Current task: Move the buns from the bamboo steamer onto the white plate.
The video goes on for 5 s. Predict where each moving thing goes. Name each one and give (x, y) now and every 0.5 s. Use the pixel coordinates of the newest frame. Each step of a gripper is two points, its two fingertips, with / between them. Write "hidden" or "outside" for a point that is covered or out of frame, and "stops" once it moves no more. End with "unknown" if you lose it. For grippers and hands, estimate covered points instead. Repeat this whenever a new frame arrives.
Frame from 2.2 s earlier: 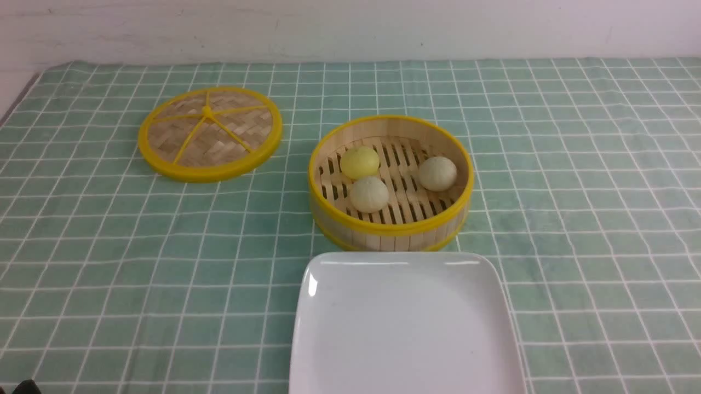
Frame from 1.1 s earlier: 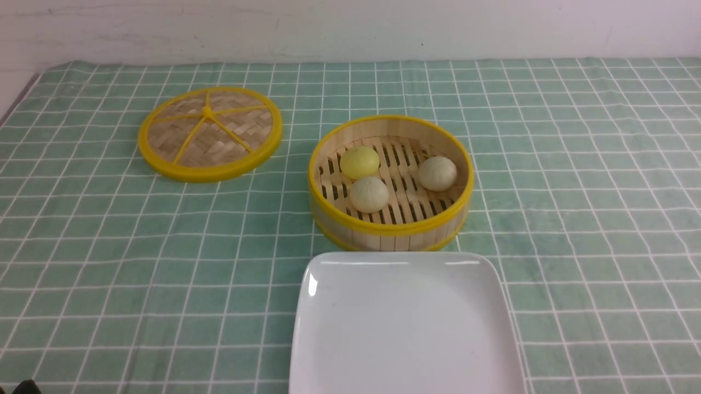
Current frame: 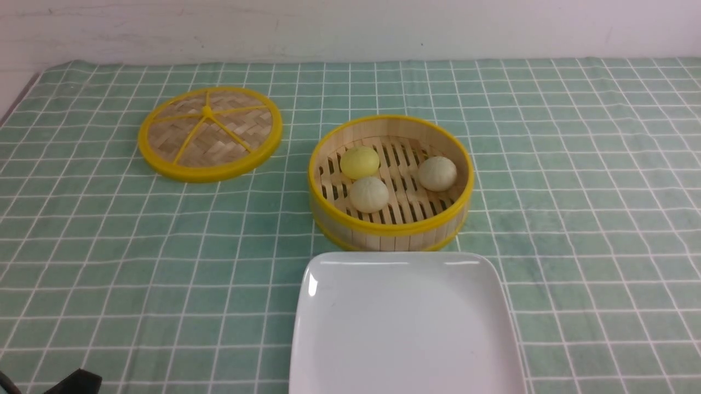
beige bun: (437, 173) (437, 173) (437, 173) (437, 173) (437, 173) (452, 171) (474, 211) (470, 296) (463, 316) stops
robot's left gripper: outside/(86, 380) outside outside outside outside outside outside (143, 388)/(149, 386) (142, 387)/(149, 385) (141, 381)/(149, 378) (151, 281)/(160, 279)
robot's right gripper: outside outside (607, 334)/(609, 334) (438, 240)/(447, 238) (425, 169)/(450, 156) (448, 166)/(450, 165) (485, 214)/(488, 213) (459, 293)/(476, 289) (455, 280)/(488, 268) (513, 258)/(534, 246) outside

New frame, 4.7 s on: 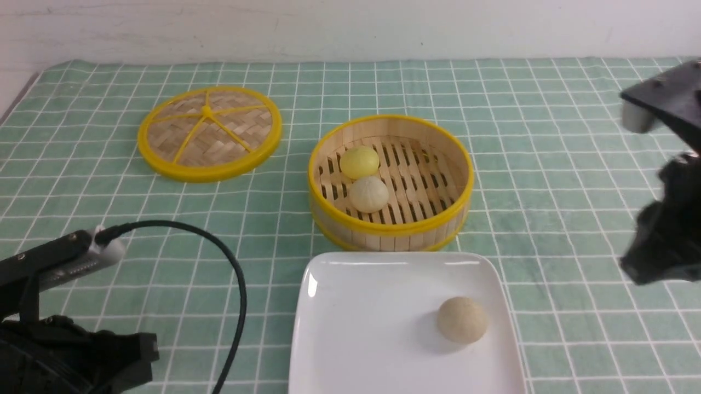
off-white bun: (369, 194) (369, 194) (369, 194) (367, 195) (366, 170) (375, 205) (387, 258) (399, 310) (400, 318) stops
robot's left gripper: (138, 374)/(147, 372) (220, 197)/(228, 195) (371, 183)/(384, 184) (362, 178)/(395, 186) (370, 187)/(372, 187) (342, 156)/(345, 156) (390, 296)/(396, 298) (378, 238)/(418, 247) (350, 137)/(351, 137) (361, 136)/(367, 134) (345, 151)/(370, 146)
robot's right gripper: (605, 267)/(618, 259) outside outside outside outside outside outside outside outside outside outside

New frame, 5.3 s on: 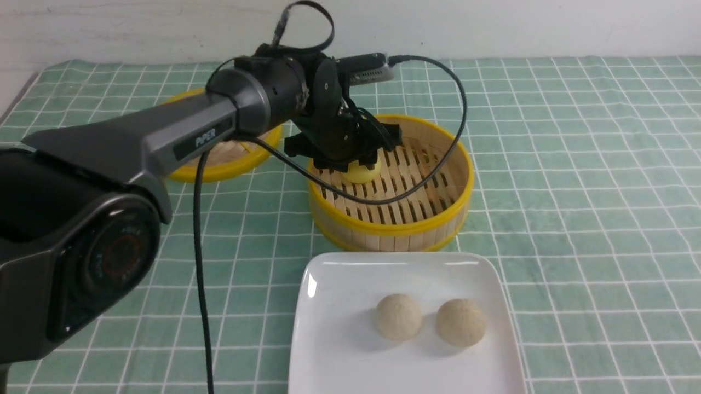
yellow bun: (361, 165) (370, 128) (354, 150) (355, 333) (359, 345) (358, 350) (354, 354) stops
robot's left gripper: (350, 164)/(375, 161) (373, 117)/(374, 117) (352, 143)/(354, 143) (354, 322)/(357, 323) (356, 333)/(366, 337) (355, 288)/(392, 303) (352, 282)/(389, 298) (346, 280)/(382, 297) (338, 290)/(370, 306) (346, 307)/(346, 307) (334, 299)/(334, 299)

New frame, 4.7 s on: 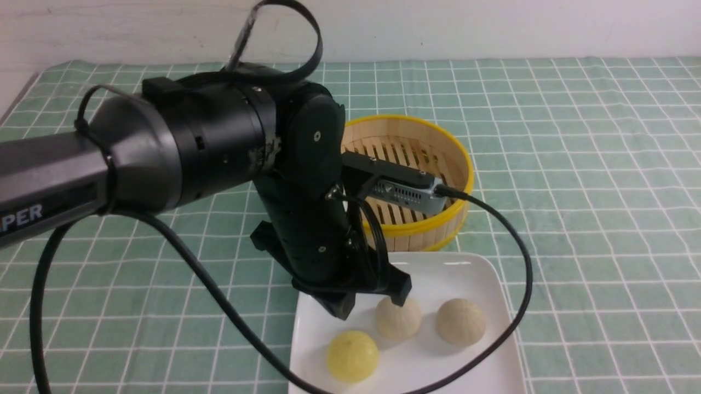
robot's left gripper: (345, 309)/(345, 309) (315, 266)/(315, 266) (195, 184)/(195, 184) (31, 266)/(31, 266) (114, 308)/(116, 308) (112, 340)/(116, 340) (21, 375)/(26, 374) outside outside outside outside

